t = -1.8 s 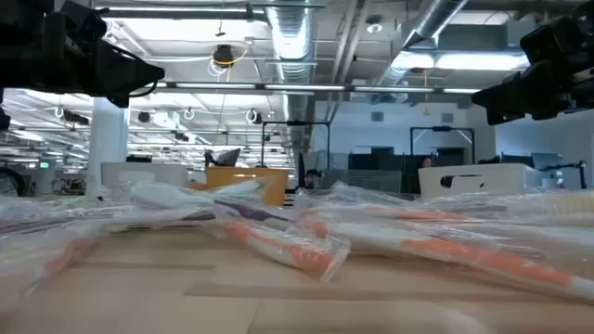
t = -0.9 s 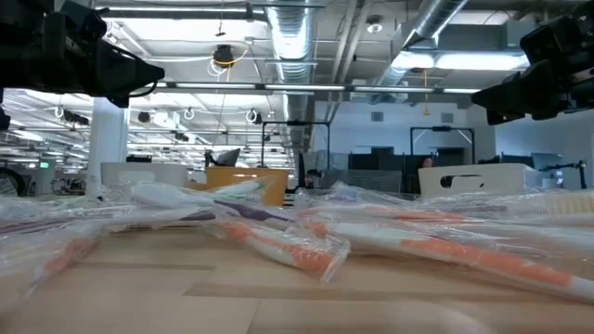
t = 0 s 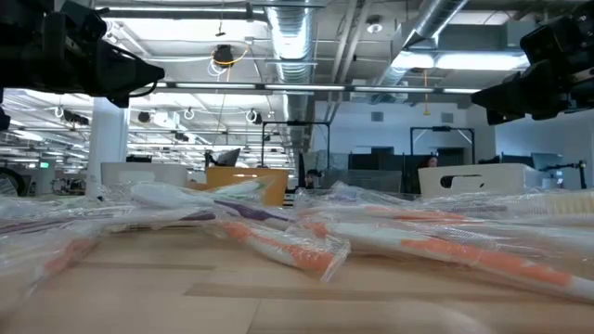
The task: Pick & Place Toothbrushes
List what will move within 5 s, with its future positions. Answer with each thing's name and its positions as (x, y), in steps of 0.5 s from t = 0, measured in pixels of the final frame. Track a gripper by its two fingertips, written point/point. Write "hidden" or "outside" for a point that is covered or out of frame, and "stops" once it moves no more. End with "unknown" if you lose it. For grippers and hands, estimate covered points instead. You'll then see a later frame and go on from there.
robot's left gripper: (165, 76)/(164, 76) (165, 76)/(164, 76) (165, 76)/(164, 76) (165, 68)/(165, 68) (159, 32)/(159, 32) (144, 6)/(143, 6) (159, 23)/(150, 15) (168, 34)/(155, 22) (172, 38)/(163, 28) stops
robot's right gripper: (472, 99)/(472, 99) (472, 99)/(472, 99) (472, 99)/(472, 99) (472, 99)/(472, 99) (472, 99)/(472, 99) (471, 100)/(471, 100) (473, 66)/(473, 66) (474, 66)/(474, 66) (478, 18)/(476, 19) (470, 8)/(458, 18) (584, 65)/(570, 75)

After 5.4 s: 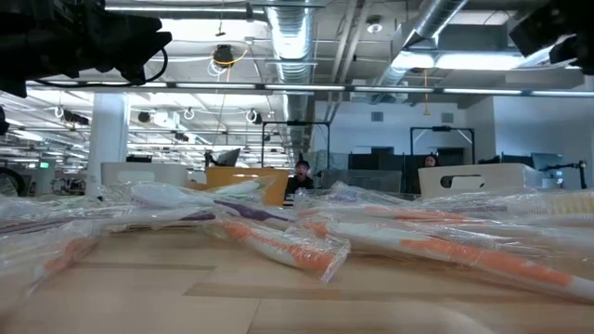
wrapped blue toothbrush: hidden hidden hidden hidden hidden hidden hidden hidden (541, 115) (398, 48) (308, 8)
robot's left gripper: (172, 38)/(163, 28) (172, 38)/(163, 28) (172, 38)/(163, 28) (172, 38)/(163, 28) (172, 38)/(163, 28) (172, 38)/(163, 28) (172, 39)/(163, 29) (175, 46)/(167, 36) (181, 48)/(173, 40) (210, 23)/(197, 7) (250, 6)/outside
robot's right gripper: outside outside outside outside outside outside outside outside (526, 110)/(526, 110) (343, 7)/(343, 7) outside

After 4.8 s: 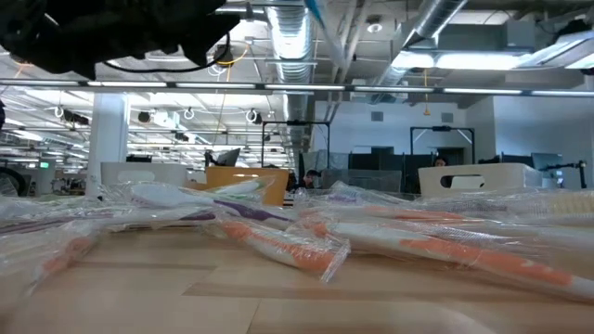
wrapped blue toothbrush: (312, 7) (303, 9) (294, 11) (285, 13) (285, 13) (285, 15) (284, 16) (280, 19) (239, 32) (203, 60) (187, 95)
robot's left gripper: (240, 16)/outside (263, 1)/outside outside outside outside outside outside outside (253, 5)/(253, 5) (217, 61)/(217, 61) (205, 113)/(205, 113)
robot's right gripper: outside outside outside outside (287, 3)/(287, 3) (286, 4)/(286, 4) (286, 3)/(286, 3) (294, 17)/(299, 21) (320, 45)/(329, 49) (329, 47)/(336, 55) (338, 72)/(345, 77)

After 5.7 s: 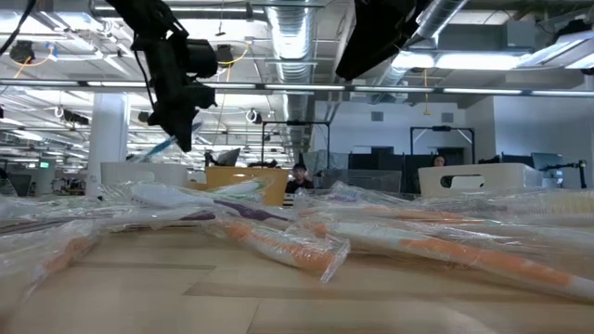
wrapped blue toothbrush: (165, 145) (165, 153) (164, 158) hidden hidden hidden hidden hidden hidden hidden hidden
robot's left gripper: (185, 152)/(186, 151) (180, 165)/(181, 164) (177, 171)/(179, 170) (181, 165)/(186, 163) (207, 78)/(209, 71) (238, 61)/(235, 52) stops
robot's right gripper: (338, 73)/(345, 77) (338, 73)/(345, 77) (337, 72)/(346, 77) (340, 75)/(348, 79) (437, 114)/(439, 121) (482, 152)/(487, 148) (453, 171)/(467, 169) (454, 208)/(467, 200) (461, 221)/(473, 210) (462, 226)/(472, 218) (466, 222)/(467, 221)

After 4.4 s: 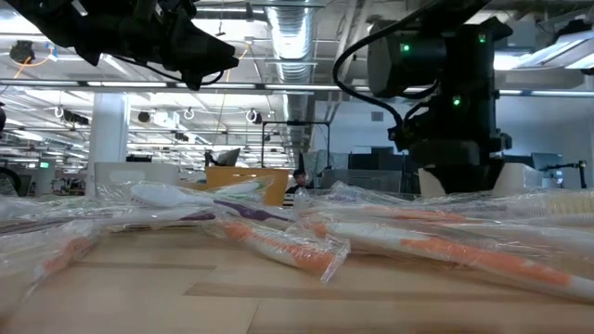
wrapped black and white toothbrush: (497, 208) (497, 208) (500, 162) (502, 115) (500, 76) (492, 87) (426, 115) (360, 143) hidden hidden hidden
robot's left gripper: (237, 62)/(234, 53) (237, 62)/(234, 53) (243, 86)/(240, 78) (244, 89)/(241, 81) (243, 92)/(239, 85) (243, 93)/(239, 85) (243, 91)/(240, 83) (237, 104)/(233, 97) stops
robot's right gripper: (461, 226)/(472, 218) (467, 222)/(468, 221) (447, 200)/(447, 200) (446, 107)/(446, 107) (428, 69)/(428, 69) (452, 75)/(452, 75) (366, 72)/(366, 72) (331, 126)/(331, 126) (331, 159)/(332, 159) (333, 162)/(337, 163) (331, 132)/(335, 133)

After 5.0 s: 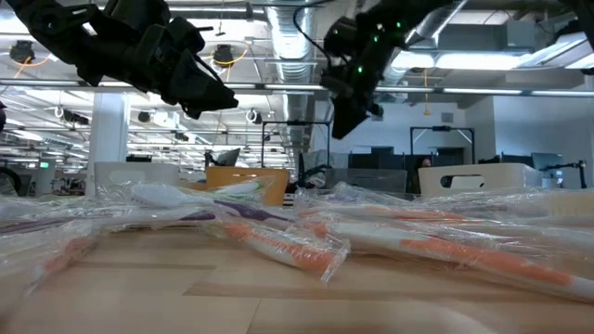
wrapped green and white toothbrush: (212, 195) (212, 195) (212, 195) (212, 195) (212, 195) (212, 195) (211, 197) (210, 199) (203, 180) (194, 155) (187, 135)
wrapped orange and white toothbrush: (274, 244) (274, 244) (274, 244) (274, 244) (274, 244) (274, 244) (274, 244) (274, 244) (270, 244) (265, 243) (261, 243)
robot's left gripper: (235, 103)/(231, 96) (208, 42)/(194, 30) (216, 67)/(190, 44) (223, 117)/(195, 91) (230, 147)/(214, 130) (231, 141)/(220, 126) (220, 149)/(212, 137) (234, 190)/(230, 186) (235, 202)/(234, 202) (235, 200)/(235, 200) (247, 87)/(247, 86)
robot's right gripper: (331, 132)/(335, 133) (365, 111)/(368, 113) (404, 88)/(404, 90) (413, 63)/(413, 65) (407, 60)/(407, 63) (442, 45)/(439, 49) outside (442, 18)/(442, 20) (439, 16)/(439, 18) (435, 16)/(436, 18) (436, 50)/(437, 51)

